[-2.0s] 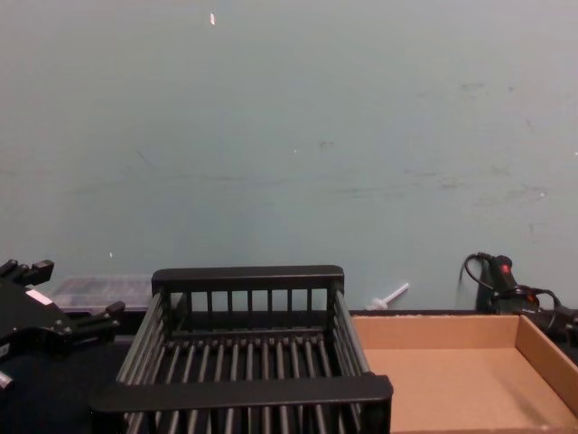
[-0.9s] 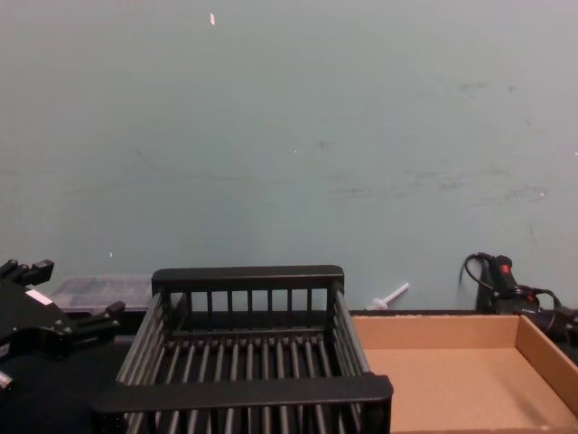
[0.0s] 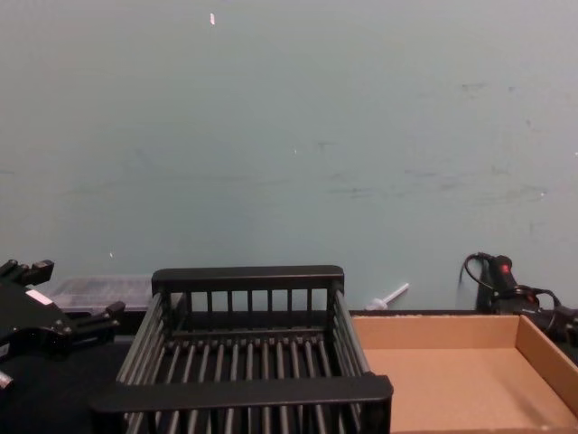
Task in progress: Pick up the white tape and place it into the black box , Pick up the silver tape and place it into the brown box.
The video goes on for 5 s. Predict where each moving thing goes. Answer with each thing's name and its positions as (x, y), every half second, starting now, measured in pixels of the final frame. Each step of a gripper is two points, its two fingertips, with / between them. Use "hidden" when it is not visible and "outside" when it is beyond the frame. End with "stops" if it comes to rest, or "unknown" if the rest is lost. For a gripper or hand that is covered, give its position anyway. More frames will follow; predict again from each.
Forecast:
right gripper: (559, 316)/(576, 294) (557, 319)/(576, 296) (546, 345)/(576, 319) (534, 371)/(576, 342) outside outside outside outside outside outside outside

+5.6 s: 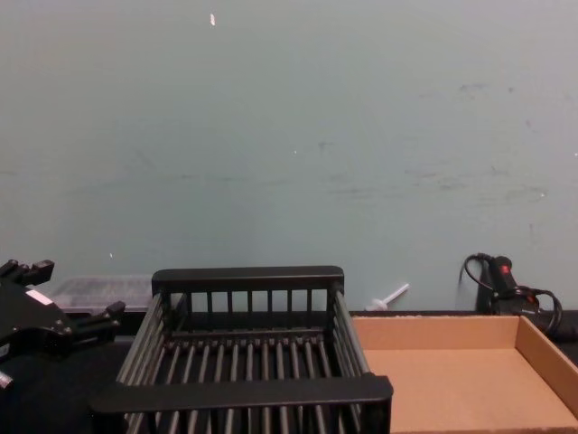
white tape roll: hidden hidden hidden hidden (533, 352) (475, 289) (389, 259) (336, 271) (308, 303) (287, 336) (290, 369)
right gripper: outside outside outside outside (559, 323)/(567, 316) (499, 263)/(508, 255) (410, 232)/(419, 225) (355, 236)/(366, 228) (325, 254)/(337, 245) (297, 271)/(316, 257) (283, 280)/(326, 249)

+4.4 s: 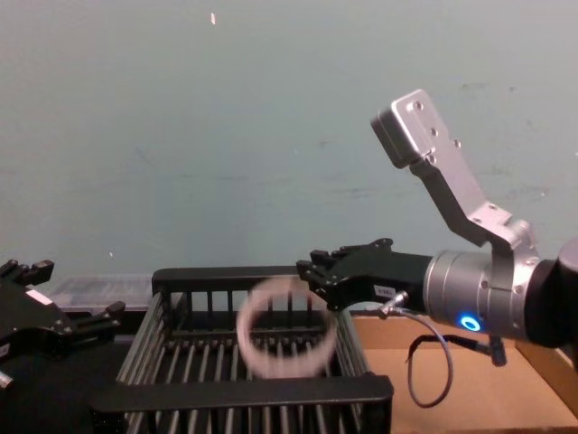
white tape roll: (286, 329) (289, 362) (290, 369) stops
right gripper: (300, 269)/(313, 259) (286, 278)/(324, 250) (277, 282)/(331, 246) (279, 281)/(335, 243) (329, 295)/(387, 256) (391, 313)/(450, 274) (427, 351)/(485, 318) (425, 420)/(477, 403) outside outside outside

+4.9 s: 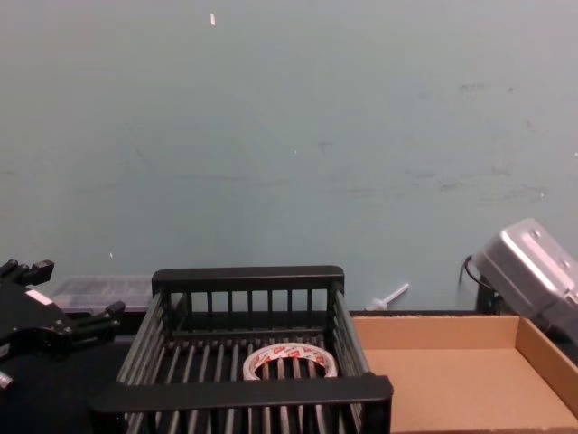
silver tape roll: hidden hidden hidden hidden hidden hidden hidden hidden (506, 367) (493, 334) (467, 340)
right gripper: outside outside outside outside outside outside outside outside (513, 344)/(529, 334) (501, 314)/(515, 306) (472, 323)/(486, 316)

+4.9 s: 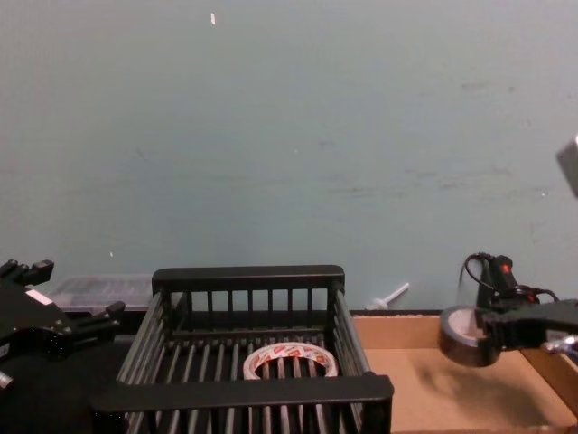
silver tape roll: (471, 336) (452, 354) (453, 370) stops
right gripper: (476, 319)/(489, 312) (459, 337)/(474, 330) (451, 338)/(481, 328) (440, 342)/(493, 326) (443, 327)/(502, 307) (470, 314)/(539, 292) (476, 312)/(548, 290) stops

